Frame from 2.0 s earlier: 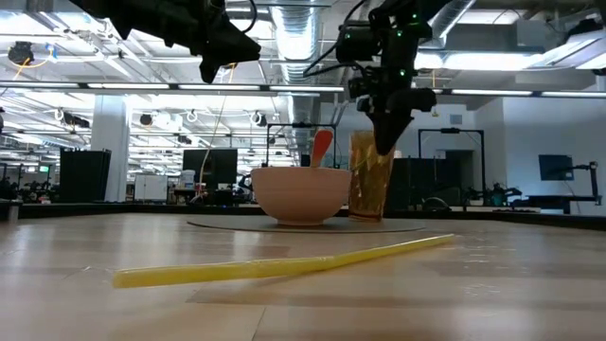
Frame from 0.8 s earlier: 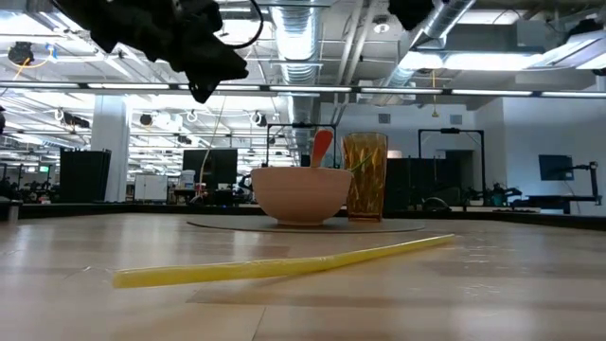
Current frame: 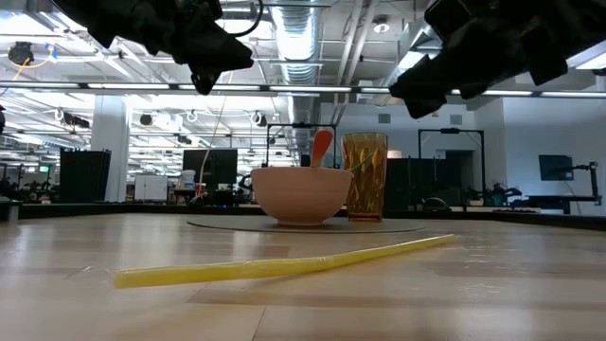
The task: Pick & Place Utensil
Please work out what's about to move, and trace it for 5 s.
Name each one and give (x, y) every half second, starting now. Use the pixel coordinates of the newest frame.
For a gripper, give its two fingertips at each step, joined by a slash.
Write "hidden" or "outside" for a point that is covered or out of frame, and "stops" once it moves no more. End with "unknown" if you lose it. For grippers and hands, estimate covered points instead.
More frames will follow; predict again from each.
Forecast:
yellow straw: (288, 265) (288, 265) (288, 265) (293, 193) (298, 122) (301, 79) hidden (404, 71) (397, 63) (398, 85) (412, 92)
robot's left gripper: (251, 62)/(249, 55) (251, 61)/(250, 54) (251, 61)/(250, 54) (251, 61)/(250, 54) (251, 61)/(250, 55) (251, 61)/(250, 55) (254, 71)/(254, 66) (253, 74)/(252, 68) (249, 87)/(249, 83) stops
robot's right gripper: (409, 76)/(394, 87) (437, 191)/(407, 198) (449, 240)/(421, 241) (445, 247)/(438, 247) (421, 160)/(420, 160) (416, 101)/(416, 101) (437, 44)/(437, 43) (457, 70)/(457, 70) (453, 28)/(453, 28) (448, 41)/(448, 41) (464, 44)/(464, 44)

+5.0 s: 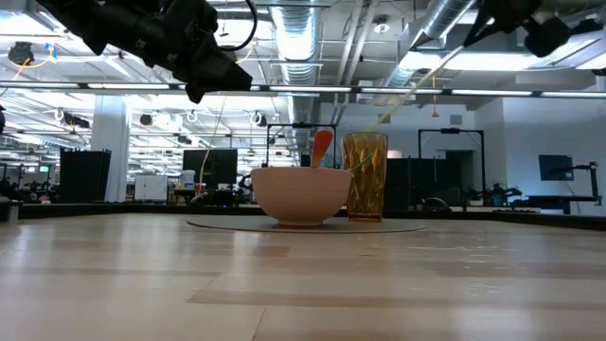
yellow straw: (412, 92) (402, 102) (393, 112) (387, 128) (383, 142) stops
robot's left gripper: (250, 85)/(250, 80) (253, 77)/(253, 72) (254, 75)/(254, 70) (254, 74)/(255, 69) (255, 73)/(255, 68) (240, 24)/(239, 18) outside (155, 15)/(152, 9) (157, 38)/(153, 32) (160, 57)/(157, 52) (162, 62)/(159, 58)
robot's right gripper: (464, 44)/(464, 44) (459, 53)/(459, 53) (437, 61)/(437, 61) (425, 81)/(421, 77) (391, 81)/(387, 73) (378, 35)/(378, 29) (454, 23)/(454, 23) (495, 27)/(495, 27) (495, 47)/(495, 47) (508, 59)/(508, 60) (508, 60)/(508, 60)

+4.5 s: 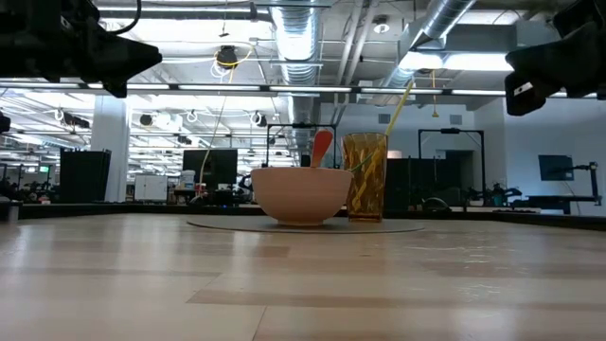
robot's left gripper: (160, 57)/(157, 52) (162, 62)/(159, 58) (166, 73)/(163, 69) (169, 83)/(166, 79) stops

